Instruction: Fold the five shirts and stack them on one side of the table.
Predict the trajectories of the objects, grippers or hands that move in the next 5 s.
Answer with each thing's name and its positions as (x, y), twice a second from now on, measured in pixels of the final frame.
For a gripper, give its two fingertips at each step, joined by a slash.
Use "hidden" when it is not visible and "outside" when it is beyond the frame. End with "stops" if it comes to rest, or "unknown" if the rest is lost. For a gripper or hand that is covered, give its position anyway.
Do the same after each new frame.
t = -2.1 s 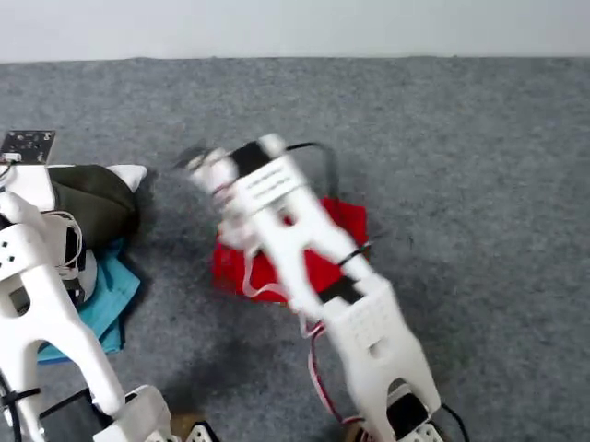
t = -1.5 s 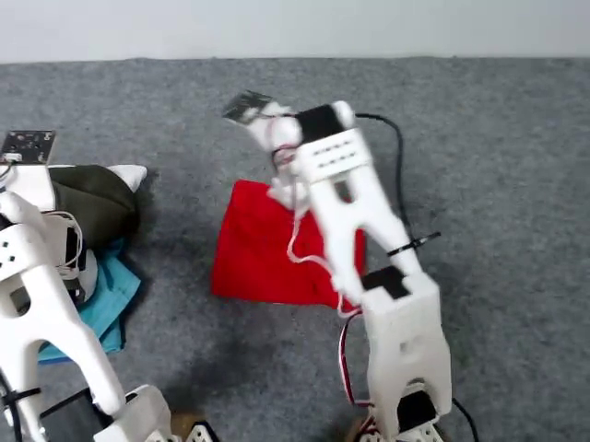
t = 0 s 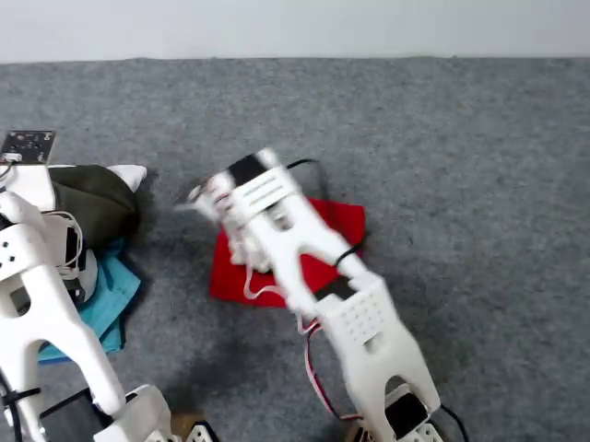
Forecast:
red shirt: (287, 250) (287, 250) (287, 250) (287, 250) (287, 250) (287, 250) (287, 250) (287, 250) (292, 250) (313, 244) (335, 237)
left gripper: (44, 260)/(57, 260) (44, 260)/(57, 260) (31, 264)/(44, 264) (27, 263)/(39, 263) (25, 260)/(38, 260) (28, 262)/(41, 262) (46, 282)/(59, 282) (53, 290)/(66, 290) (53, 290)/(66, 290) (55, 291)/(68, 291) (58, 293)/(71, 293)
right gripper: (264, 270)/(273, 263) (266, 250)/(275, 243) (308, 270)/(317, 264) (324, 264)/(334, 259) (331, 249)/(342, 245) (337, 239)/(348, 235) (336, 244)/(347, 241) (327, 272)/(337, 267) (326, 286)/(337, 281) (361, 263)/(371, 257) (402, 228)/(412, 219)

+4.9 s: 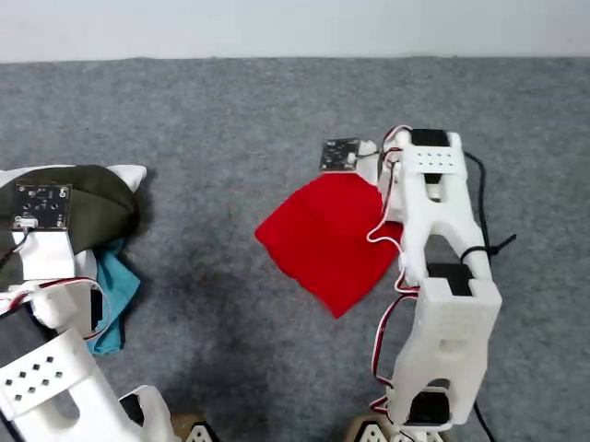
red shirt: (336, 238) (334, 233) (334, 233) (334, 233) (338, 231) (406, 241) (505, 251) (529, 257) stops
right gripper: (403, 235)/(411, 227) (398, 199)/(415, 188) (342, 215)/(392, 217) (334, 219)/(392, 240) (339, 222)/(372, 232) (407, 235)/(426, 236) (514, 246)/(529, 250) (552, 243)/(569, 248) (537, 261)/(558, 266) (528, 272)/(553, 278) (522, 279)/(551, 287)

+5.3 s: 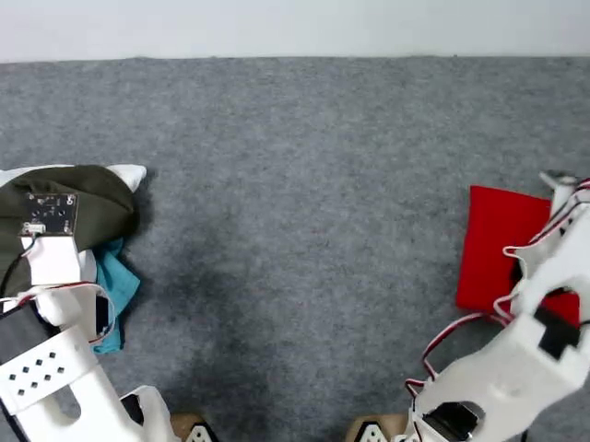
dark olive green shirt: (60, 230) (60, 230) (60, 230) (61, 228) (92, 225) (168, 222) (243, 220) (260, 222) (260, 223) (261, 224) (265, 215)
left gripper: (64, 298)/(77, 298) (43, 289)/(73, 290) (27, 278)/(61, 279) (35, 253)/(52, 254) (97, 221)/(107, 224) (206, 199)/(215, 203) (316, 177)/(323, 182) (283, 143)/(313, 158) (216, 188)/(251, 204) (190, 221)/(205, 227) (173, 170)/(186, 174)
right gripper: (518, 283)/(549, 292) (509, 304)/(531, 310) (496, 326)/(515, 331) (495, 325)/(513, 329) (494, 324)/(513, 328) (493, 323)/(512, 327) (492, 322)/(510, 325) (428, 297)/(448, 290) (395, 282)/(417, 269) (372, 280)/(395, 262) (337, 266)/(360, 242)

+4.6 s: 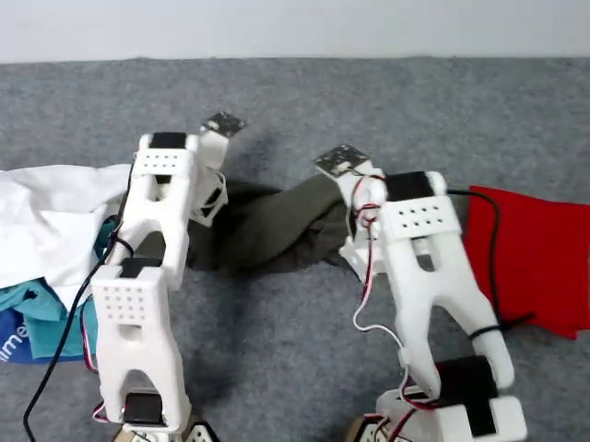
dark olive green shirt: (261, 224) (266, 213) (273, 212) (273, 212) (273, 212) (273, 212) (269, 212) (277, 213) (286, 216) (292, 221) (297, 224)
left gripper: (186, 226)/(197, 229) (170, 157)/(183, 160) (129, 135)/(162, 142) (124, 136)/(158, 141) (122, 136)/(156, 141) (122, 136)/(156, 141) (107, 119)/(145, 122) (111, 141)/(153, 149) (134, 183)/(174, 201) (161, 224)/(196, 249) (185, 258)/(211, 284)
right gripper: (367, 280)/(390, 262) (330, 262)/(353, 237) (270, 267)/(297, 237) (255, 272)/(279, 240) (249, 273)/(269, 247) (259, 268)/(269, 259) (295, 257)/(305, 249) (371, 250)/(380, 242) (422, 245)/(431, 237) (438, 240)/(448, 232) (452, 237)/(461, 228)

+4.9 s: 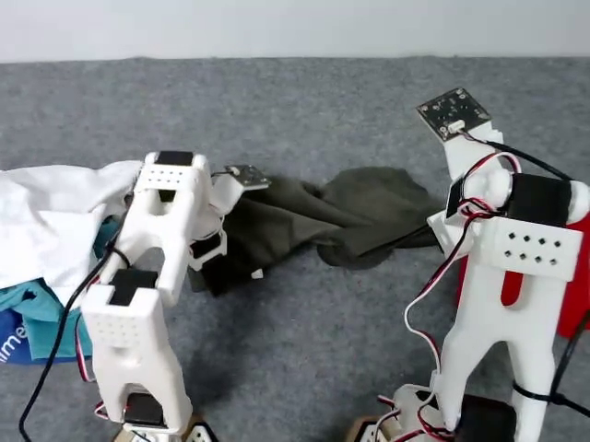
dark olive green shirt: (297, 225) (297, 223) (310, 216) (301, 204) (300, 209) (318, 262) (309, 291) (308, 255) (308, 219) (308, 206) (307, 232)
left gripper: (183, 256)/(213, 287) (193, 265)/(202, 273) (179, 208)/(187, 215) (152, 127)/(166, 132) (63, 99)/(83, 106) (2, 147)/(18, 152) (7, 198)/(25, 198) (57, 149)/(73, 150) (107, 100)/(121, 102) (143, 85)/(154, 89) (157, 137)/(166, 142)
right gripper: (452, 237)/(461, 228) (452, 237)/(461, 228) (454, 226)/(465, 218) (475, 189)/(490, 182) (567, 129)/(586, 129) (581, 180)/(588, 179) (573, 193)/(588, 192) (517, 126)/(531, 125) (461, 59)/(474, 58) (422, 32)/(434, 30) (413, 96)/(424, 91)

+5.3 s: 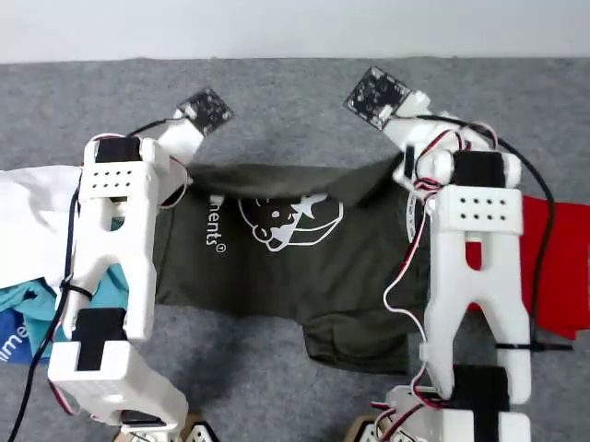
dark olive green shirt: (305, 251) (303, 261) (302, 267) stops
left gripper: (166, 180)/(174, 186) (165, 225)/(174, 232) (156, 247)/(164, 253) (148, 251)/(159, 259) (146, 240)/(163, 253) (144, 229)/(168, 247) (146, 239)/(170, 258) (168, 263)/(185, 280) (249, 283)/(254, 304) (331, 303)/(323, 328) (380, 330)/(371, 365)
right gripper: (408, 161)/(419, 155) (412, 255)/(422, 247) (412, 311)/(422, 303) (410, 332)/(422, 322) (408, 299)/(425, 287) (406, 267)/(427, 252) (408, 255)/(430, 240) (422, 260)/(444, 248) (476, 283)/(497, 279) (530, 307)/(550, 309) (562, 339)/(583, 345)

